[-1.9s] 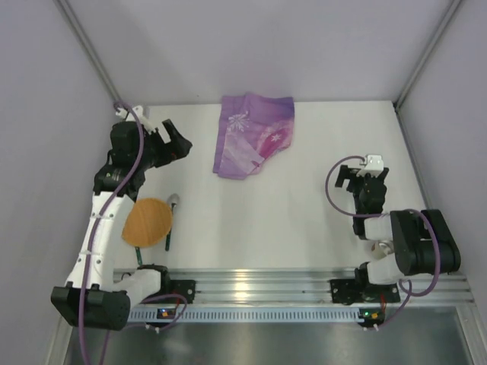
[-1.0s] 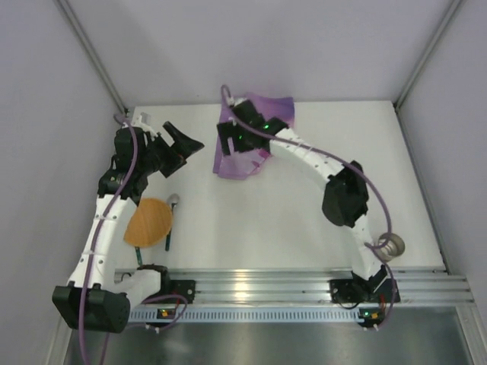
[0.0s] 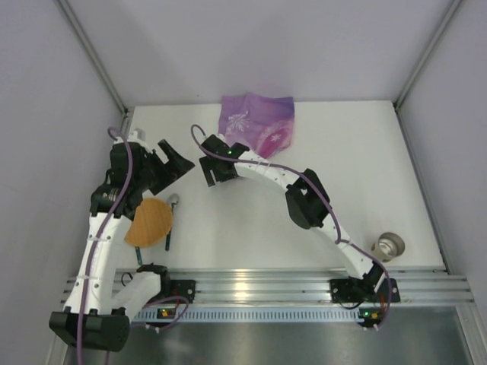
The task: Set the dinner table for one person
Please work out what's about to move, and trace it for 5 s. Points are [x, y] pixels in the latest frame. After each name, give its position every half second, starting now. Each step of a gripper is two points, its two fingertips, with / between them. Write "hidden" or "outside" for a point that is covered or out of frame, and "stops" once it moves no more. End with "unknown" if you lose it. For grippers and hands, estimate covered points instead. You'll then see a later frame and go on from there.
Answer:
purple printed placemat: [252, 133] [252, 133] [252, 133] [252, 135] [252, 135] [252, 135] [253, 133] [264, 141] [264, 157] [265, 172] [266, 176]
robot's left gripper: [173, 178]/[192, 164] [175, 181]/[193, 168] [177, 185]/[195, 171] [180, 187]/[197, 174] [199, 191]/[215, 180] [218, 175]/[233, 167] [227, 163]/[227, 163] [193, 164]/[193, 164] [183, 191]/[183, 191] [167, 207]/[188, 194] [162, 181]/[183, 168]
robot's right gripper: [213, 184]/[232, 176] [212, 176]/[226, 171] [219, 177]/[224, 175] [224, 177]/[225, 177] [235, 151]/[236, 151] [258, 149]/[259, 149] [269, 144]/[269, 144] [349, 155]/[349, 155] [349, 192]/[349, 192] [348, 196]/[363, 209] [318, 150]/[340, 165]

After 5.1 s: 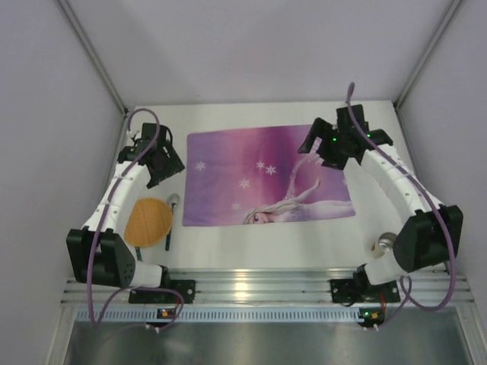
round wooden plate: [146, 222] [146, 222] [146, 221] [148, 214] [155, 185] [163, 163] [163, 163] [165, 160] [170, 151] [190, 152] [224, 158]
green-handled spoon: [170, 221] [170, 221] [170, 221] [172, 220] [179, 215] stops
green-handled fork: [135, 236] [135, 236] hidden [134, 235] hidden [125, 233] stops
robot's left gripper: [158, 183]/[177, 171] [116, 221]/[130, 202] [130, 233]/[138, 211] [142, 223]/[149, 203] [155, 185]/[165, 167] [159, 156]/[170, 138] [141, 187]/[149, 167] [149, 180]/[155, 164] [158, 163]/[158, 162] [158, 148]/[158, 148] [214, 118]/[214, 118]
robot's right gripper: [299, 152]/[322, 164] [269, 176]/[292, 182] [271, 184]/[294, 188] [273, 186]/[296, 191] [279, 193]/[303, 197] [280, 192]/[304, 195] [280, 182]/[303, 188] [289, 185]/[311, 192] [293, 185]/[315, 193] [294, 183]/[317, 191] [308, 166]/[330, 176]

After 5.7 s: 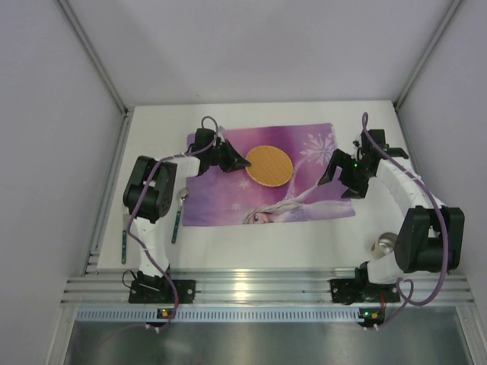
purple printed placemat: [266, 176] [262, 179] [262, 179] [262, 179] [260, 180] stops
round wooden plate: [269, 166] [263, 173] [263, 173] [263, 173] [261, 173] stops
green-handled spoon: [179, 215] [176, 215] [176, 215] [176, 215] [170, 210] [164, 204] [158, 197] [210, 167] [278, 180] [297, 186] [300, 187]
robot's left gripper: [250, 164]/[250, 164] [228, 176]/[241, 168] [175, 178]/[193, 171] [165, 210]/[178, 205] [170, 203]/[177, 201] [168, 196]/[168, 196] [154, 189]/[155, 188] [218, 141]/[218, 141] [302, 166]/[303, 167] [297, 175]/[299, 175] [284, 153]/[310, 151]
robot's right gripper: [320, 183]/[342, 196] [320, 186]/[341, 199] [319, 191]/[341, 203] [319, 190]/[340, 202] [318, 191]/[340, 203] [318, 192]/[340, 204] [314, 198]/[336, 209] [316, 193]/[337, 205] [323, 188]/[346, 201] [325, 196]/[349, 210] [321, 203]/[344, 216]

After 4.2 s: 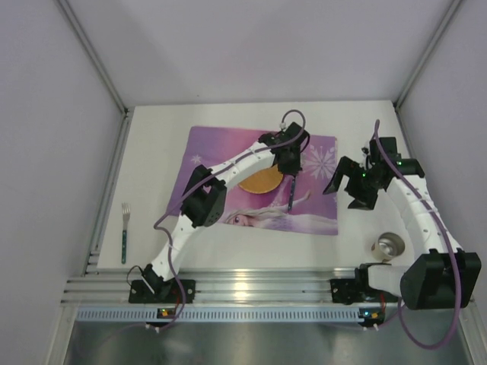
green-handled fork: [125, 233] [125, 233] [125, 233] [125, 233] hidden [138, 224] [144, 209] [162, 168] [198, 158] [208, 171] [205, 178]
robot's left gripper: [295, 174]/[296, 174] [288, 174]/[311, 172] [247, 136]/[275, 132] [120, 213]/[142, 197] [108, 235]/[128, 218] [125, 227]/[135, 219] [133, 220]/[133, 220] [138, 163]/[139, 163] [210, 141]/[211, 141] [211, 159]/[212, 159] [196, 168]/[218, 169]
robot's right gripper: [325, 193]/[348, 206] [325, 199]/[349, 212] [318, 202]/[341, 214] [318, 193]/[340, 204] [315, 190]/[337, 201] [315, 192]/[337, 203] [316, 193]/[338, 204] [316, 190]/[337, 201] [318, 193]/[339, 204] [322, 197]/[343, 209] [326, 178]/[347, 192]

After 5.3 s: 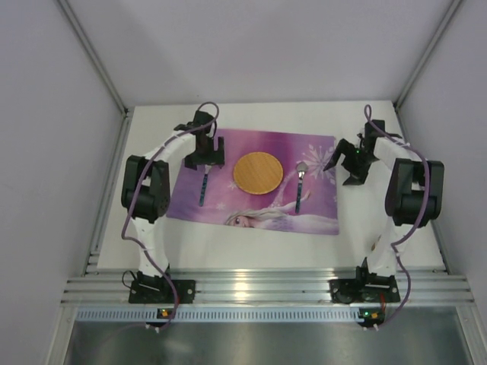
purple printed placemat: [256, 180] [260, 178] [264, 176] [268, 178] stops
round wooden plate: [258, 173] [261, 171] [264, 169] [268, 170] stops
green-handled spoon: [300, 187] [303, 182] [307, 176] [311, 181] stops
green-handled fork: [205, 179] [208, 181] [212, 183] [217, 181] stops
metal cup: [388, 246] [388, 246] [388, 246] [388, 246] [388, 246] [388, 246] [388, 246] [388, 246] [385, 244] [386, 218] [361, 175]
robot's left gripper: [197, 169]/[220, 167] [194, 168]/[217, 165] [190, 174]/[213, 170] [188, 180]/[211, 176] [187, 180]/[211, 176] [190, 182]/[214, 177] [188, 189]/[212, 185] [189, 199]/[213, 196] [189, 202]/[213, 199] [189, 204]/[213, 202] [185, 204]/[209, 201]
robot's right gripper: [325, 170]/[343, 184] [327, 179]/[328, 179] [337, 161]/[337, 161] [343, 176]/[343, 176] [338, 164]/[359, 177] [379, 186]/[404, 205] [388, 225]/[408, 250] [388, 236]/[402, 260] [385, 243]/[393, 258] [388, 240]/[389, 240] [386, 171]/[387, 172]

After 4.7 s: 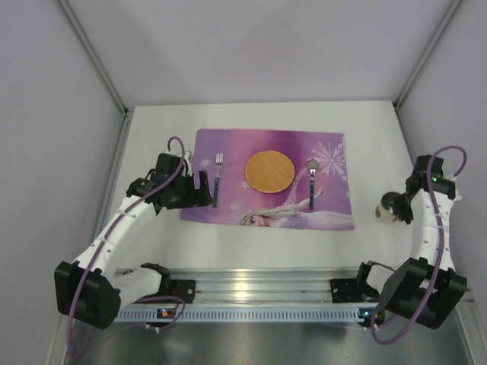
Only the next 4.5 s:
metal cup: [390, 207] [343, 155] [311, 125] [311, 138] stops
robot's left gripper: [188, 205]/[212, 202] [182, 202]/[207, 199] [175, 202]/[201, 197] [174, 203]/[201, 199] [175, 204]/[201, 200] [174, 201]/[200, 197] [172, 198]/[198, 193] [164, 201]/[187, 197] [161, 191]/[184, 188] [161, 179]/[184, 177]
robot's right gripper: [399, 218]/[399, 219] [352, 128]/[352, 128] [320, 132]/[321, 132] [316, 144]/[322, 147] [309, 140]/[329, 147] [323, 89]/[352, 97] [328, 188]/[353, 193] [325, 202]/[349, 207] [326, 205]/[351, 208] [317, 195]/[342, 201]

